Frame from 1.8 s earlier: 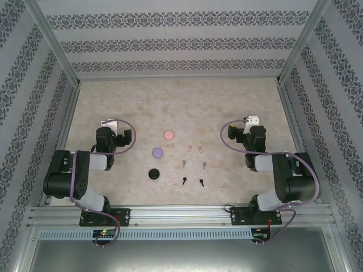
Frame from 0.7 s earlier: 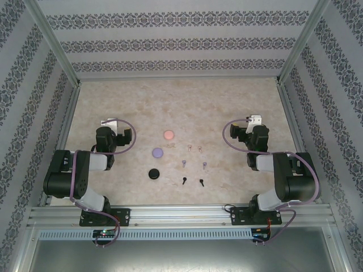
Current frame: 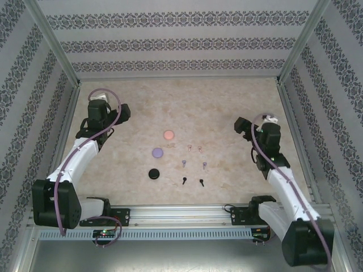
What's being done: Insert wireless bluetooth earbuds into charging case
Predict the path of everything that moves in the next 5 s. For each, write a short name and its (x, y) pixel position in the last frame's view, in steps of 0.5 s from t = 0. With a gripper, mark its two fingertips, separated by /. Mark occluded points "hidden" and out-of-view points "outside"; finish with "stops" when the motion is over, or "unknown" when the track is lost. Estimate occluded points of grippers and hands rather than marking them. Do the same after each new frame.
black round charging case: (154, 174) (154, 174) (154, 174) (154, 174) (154, 174) (154, 174) (154, 174) (154, 174) (160, 170) (171, 142) (177, 120)
robot's left gripper: (107, 112)/(125, 106) (112, 127)/(128, 117) (101, 128)/(116, 115) (95, 130)/(109, 115) (95, 131)/(108, 115) (96, 131)/(109, 115) (97, 131)/(109, 115) (98, 133)/(110, 117) (101, 136)/(112, 120) (132, 135)/(141, 125) (162, 129)/(168, 126)
robot's right gripper: (240, 118)/(257, 126) (193, 139)/(214, 138) (156, 156)/(173, 151) (145, 169)/(161, 163) (147, 173)/(160, 168) (148, 173)/(159, 169) (147, 174)/(159, 169) (148, 174)/(159, 170) (153, 173)/(162, 170) (176, 124)/(184, 127) (174, 113)/(180, 120)

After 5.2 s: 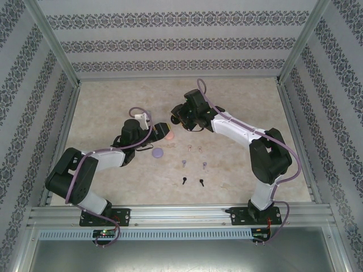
robot's left gripper: (165, 127)/(171, 125) (170, 121)/(174, 119) (170, 121)/(174, 119) (171, 121)/(175, 120) (169, 122)/(174, 120) (168, 123)/(173, 121) (170, 125)/(175, 123) (173, 124)/(176, 123) (174, 123)/(176, 123) (175, 121)/(177, 121) (180, 116)/(181, 116)
robot's right gripper: (174, 113)/(179, 119) (172, 114)/(177, 121) (171, 115)/(176, 122) (171, 115)/(176, 122) (172, 117)/(176, 124) (173, 118)/(176, 125) (172, 117)/(176, 125) (172, 117)/(176, 125) (172, 116)/(177, 125) (194, 102)/(200, 115) (193, 112)/(202, 114)

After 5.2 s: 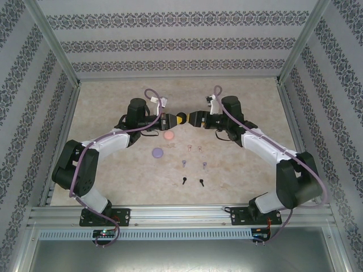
black round charging case: (181, 118) (180, 118) (181, 118) (184, 117) (185, 116) (186, 114) (187, 113) (189, 111) (194, 108) (192, 114) (189, 122)
robot's left gripper: (180, 119)/(182, 119) (180, 119)/(181, 119) (181, 119)/(182, 119) (183, 118)/(184, 118) (185, 117)/(186, 117) (186, 117)/(186, 117) (187, 117)/(188, 117) (183, 111)/(189, 111) (174, 95)/(183, 102) (178, 115)/(184, 121) (184, 121)/(189, 125)
robot's right gripper: (187, 117)/(196, 117) (184, 118)/(191, 118) (192, 122)/(199, 123) (188, 119)/(192, 120) (188, 119)/(192, 120) (188, 117)/(191, 118) (189, 118)/(190, 118) (193, 113)/(193, 113) (199, 104)/(199, 104) (194, 119)/(194, 119) (191, 121)/(191, 121)

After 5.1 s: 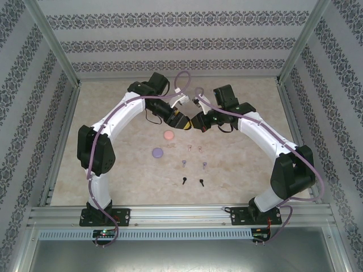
black round charging case: (189, 124) (188, 123) (187, 124) (176, 116) (162, 112) (152, 114) (147, 113) stops
robot's left gripper: (185, 122)/(189, 126) (187, 124)/(189, 127) (188, 125)/(189, 126) (173, 117)/(175, 118) (161, 113)/(163, 115) (156, 117)/(159, 119) (147, 113)/(151, 114) stops
robot's right gripper: (191, 122)/(191, 122) (191, 122)/(191, 121) (191, 122)/(192, 121) (200, 130)/(211, 126) (205, 138)/(224, 139) (190, 151)/(209, 154) (178, 168)/(190, 170) (179, 172)/(187, 174) (180, 173)/(188, 176) stops

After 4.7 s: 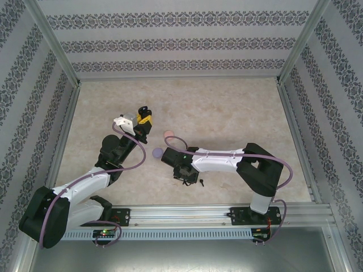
black round charging case: (145, 112) (145, 112) (145, 112) (145, 113) (148, 114) (158, 114) (172, 111) (179, 108) stops
robot's left gripper: (147, 114)/(150, 115) (147, 114)/(150, 115) (147, 114)/(150, 115) (147, 114)/(150, 115) (148, 114)/(151, 116) (160, 121)/(163, 123) (175, 114)/(178, 117) (179, 108)/(182, 111) stops
robot's right gripper: (180, 176)/(187, 178) (181, 176)/(187, 178) (182, 177)/(187, 178) (182, 176)/(185, 177) (187, 154)/(190, 155) (193, 119)/(196, 120) (192, 100)/(196, 100) (190, 93)/(194, 92) (182, 98)/(185, 97) (182, 101)/(185, 100) (180, 101)/(184, 101)

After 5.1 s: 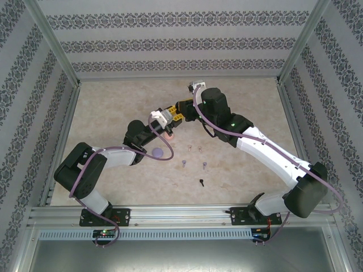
black round charging case: (180, 108) (180, 108) (181, 109) (183, 109) (184, 110) (185, 111) stops
robot's left gripper: (182, 108)/(184, 111) (182, 108)/(185, 111) (183, 109)/(185, 112) (184, 109)/(186, 112) (186, 111)/(188, 114) stops
robot's right gripper: (181, 102)/(184, 101) (181, 102)/(184, 101) (176, 105)/(179, 104) (180, 103)/(183, 102) (185, 102)/(188, 101) (187, 106)/(190, 104) (187, 106)/(189, 105) (187, 107)/(190, 106) (187, 108)/(189, 107) (184, 112)/(187, 109) (189, 107)/(206, 102)

